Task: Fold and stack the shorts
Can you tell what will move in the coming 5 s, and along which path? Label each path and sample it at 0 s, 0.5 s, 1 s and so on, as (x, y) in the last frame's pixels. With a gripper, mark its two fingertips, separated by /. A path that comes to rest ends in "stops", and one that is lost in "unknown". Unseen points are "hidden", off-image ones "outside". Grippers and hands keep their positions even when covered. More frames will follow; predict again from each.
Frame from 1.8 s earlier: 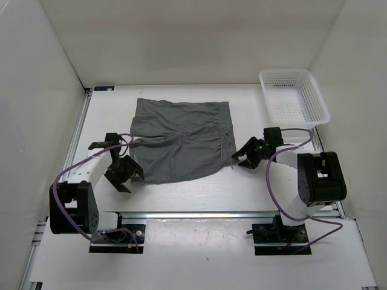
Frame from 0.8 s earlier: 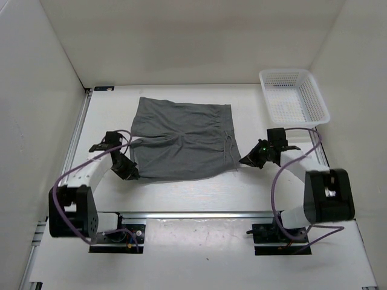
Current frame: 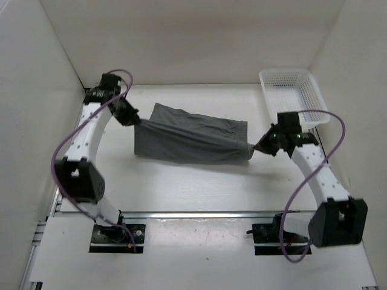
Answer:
grey shorts: (189, 137) (190, 130) (190, 128) (191, 130) (192, 132) (191, 135) (189, 139) (186, 154) (187, 153) (188, 151) (208, 152)
robot's left gripper: (138, 123)/(139, 122) (144, 107)/(156, 96) (132, 128)/(147, 120) (133, 137)/(147, 129) (142, 137)/(146, 134) (143, 136)/(147, 134) (141, 148)/(141, 148) (125, 167)/(141, 157) (141, 159)/(142, 158) (143, 137)/(143, 137) (204, 127)/(205, 127)
robot's right gripper: (255, 147)/(255, 147) (243, 103)/(255, 114) (239, 132)/(253, 142) (239, 128)/(240, 130) (246, 142)/(248, 143) (241, 145)/(248, 149) (242, 146)/(242, 146) (237, 155)/(253, 161) (243, 146)/(261, 153) (240, 150)/(257, 157) (251, 148)/(268, 157)

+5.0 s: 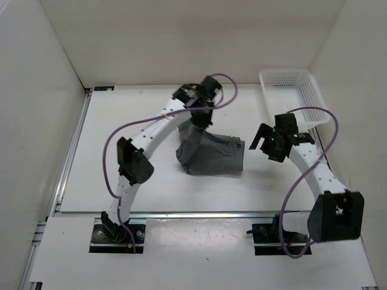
grey shorts: (209, 152) (210, 155) (210, 155) (210, 155) (212, 154) (222, 153) (226, 156) (226, 155) (228, 150) (230, 152) (230, 155)
robot's left gripper: (205, 127)/(205, 127) (200, 137)/(217, 140) (177, 139)/(190, 138) (178, 142)/(190, 141) (177, 145)/(189, 144) (179, 146)/(191, 144) (189, 156)/(201, 156) (189, 156)/(201, 156) (190, 159)/(202, 159) (195, 157)/(206, 157) (205, 164)/(206, 164)
robot's right gripper: (251, 148)/(268, 157) (257, 154)/(274, 164) (232, 154)/(246, 158) (226, 152)/(235, 154) (228, 149)/(228, 149) (241, 145)/(241, 145) (238, 146)/(255, 151) (243, 135)/(243, 136) (252, 128)/(252, 128) (251, 131)/(263, 135) (249, 155)/(251, 156)

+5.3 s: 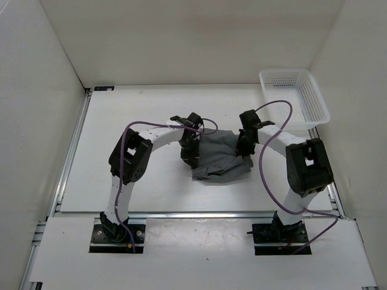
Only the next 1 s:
grey shorts: (221, 156) (208, 156) (198, 156)
robot's left gripper: (195, 167)/(196, 167) (162, 134)/(171, 132) (180, 174)/(180, 174)
robot's right gripper: (237, 155)/(238, 155) (217, 134)/(226, 135) (220, 165)/(220, 165)

